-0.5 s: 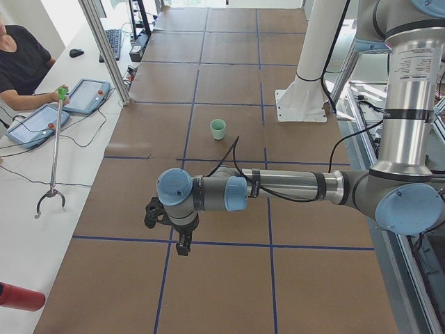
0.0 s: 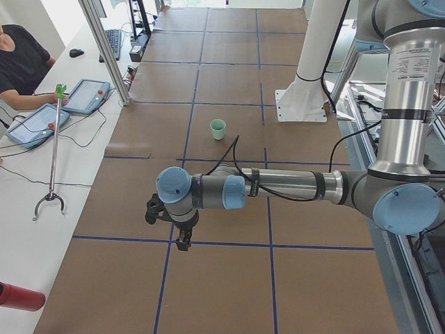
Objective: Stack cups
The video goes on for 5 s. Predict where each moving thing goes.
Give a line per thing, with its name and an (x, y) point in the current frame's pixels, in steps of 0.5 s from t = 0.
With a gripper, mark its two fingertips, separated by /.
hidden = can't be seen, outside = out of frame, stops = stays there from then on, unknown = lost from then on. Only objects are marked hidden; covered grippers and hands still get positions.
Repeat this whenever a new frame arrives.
light green cup: hidden hidden (215, 184) (215, 184) (215, 184) (215, 184) (214, 168) (215, 146) (215, 121) (215, 113) (214, 116)
robot gripper: (182, 250)/(184, 246) (184, 226)/(186, 222) (187, 204)/(189, 200) (203, 203)/(204, 199) (216, 201)/(216, 197) (218, 196)/(218, 192) (218, 179)/(218, 176) (218, 155)/(218, 152) (220, 127)/(220, 124) (220, 118)/(220, 115) (218, 120)/(218, 117)

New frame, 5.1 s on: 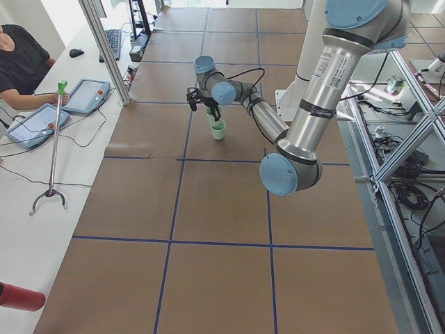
light green cup: (214, 117) (215, 120) (217, 124) stops
robot gripper: (218, 120)/(218, 118) (214, 123)/(214, 121) (210, 127)/(211, 124) (201, 138)/(202, 135) (183, 168)/(184, 165) (184, 201)/(186, 197) (186, 233)/(188, 229) (187, 249)/(188, 245) stops

